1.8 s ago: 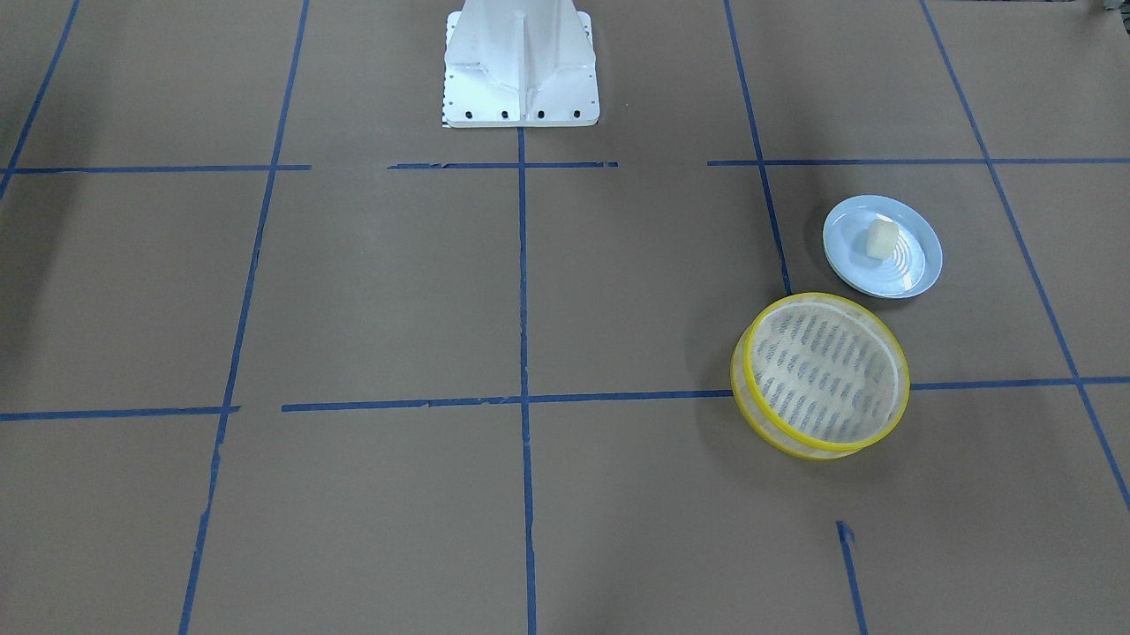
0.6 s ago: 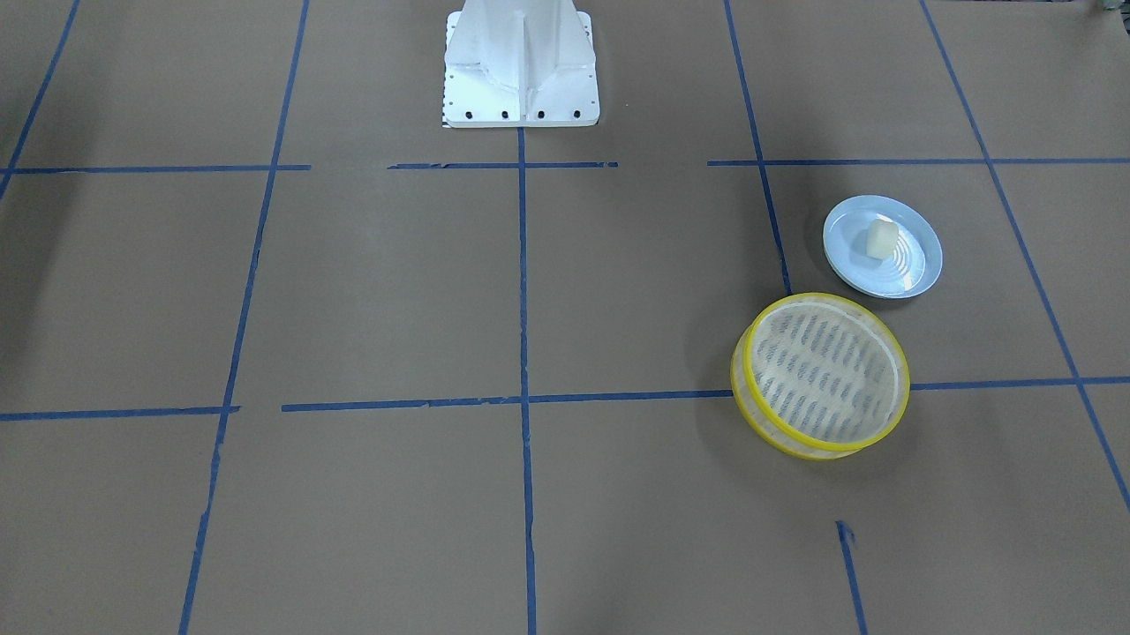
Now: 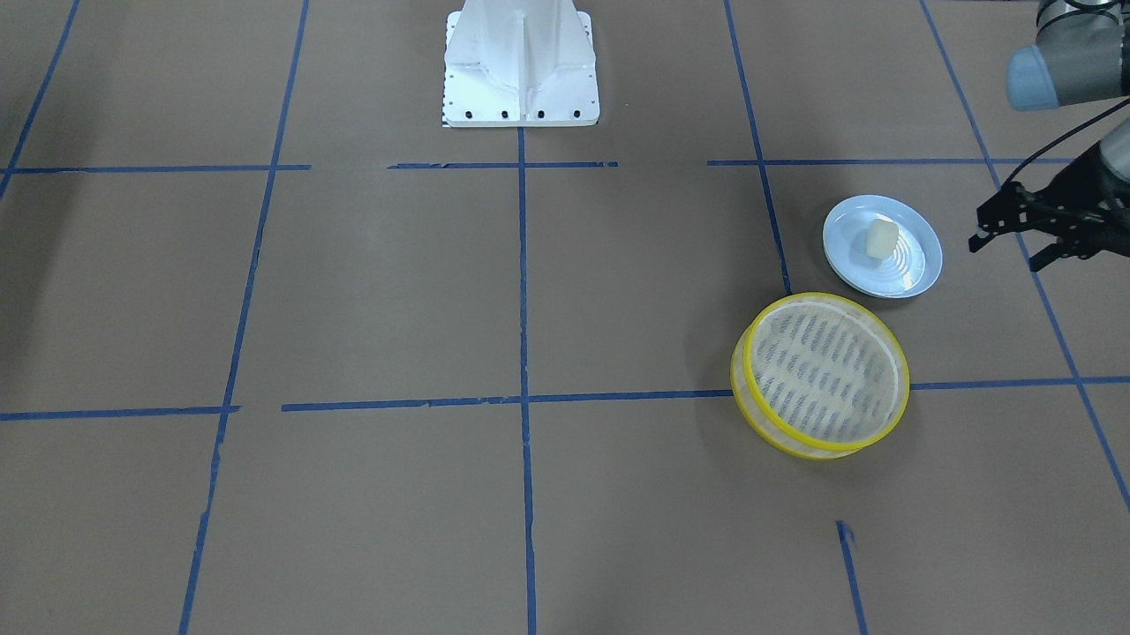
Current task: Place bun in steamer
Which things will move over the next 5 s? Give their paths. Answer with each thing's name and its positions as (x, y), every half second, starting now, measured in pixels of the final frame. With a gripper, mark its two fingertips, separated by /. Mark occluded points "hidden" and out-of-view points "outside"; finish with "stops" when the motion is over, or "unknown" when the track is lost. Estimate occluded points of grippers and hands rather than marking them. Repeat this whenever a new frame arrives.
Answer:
white bun: (881, 238) (881, 238) (881, 238) (881, 238) (881, 238) (880, 239) (879, 239) (876, 237) (868, 243) (851, 285) (834, 327)
robot's left gripper: (1037, 265)/(977, 246) (953, 268)/(899, 254) (913, 261)/(859, 252) (902, 256)/(853, 248) (901, 246)/(858, 239) (897, 244)/(857, 238) (889, 244)/(860, 239) (875, 237)/(858, 235) (873, 241)/(857, 238) (848, 286)/(832, 285) (831, 323)/(815, 325)

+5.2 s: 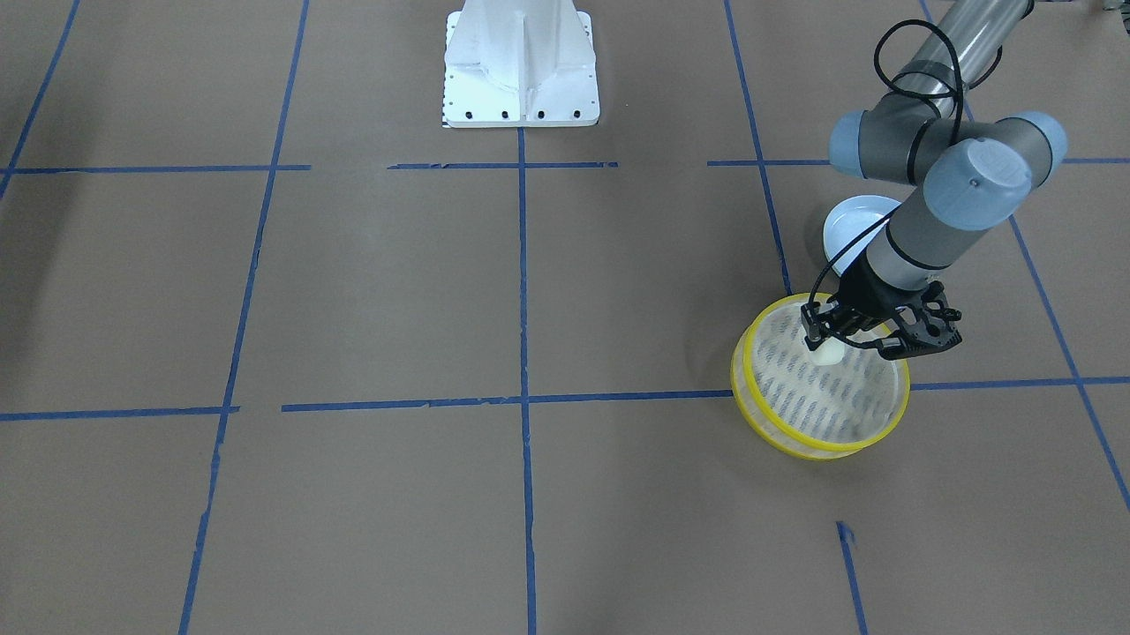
robot's left gripper: (828, 342)/(812, 344) (829, 355)/(811, 359) (833, 355)/(806, 360) (846, 351)/(797, 359) (945, 346)/(881, 345) outside/(1080, 267) outside outside outside stops

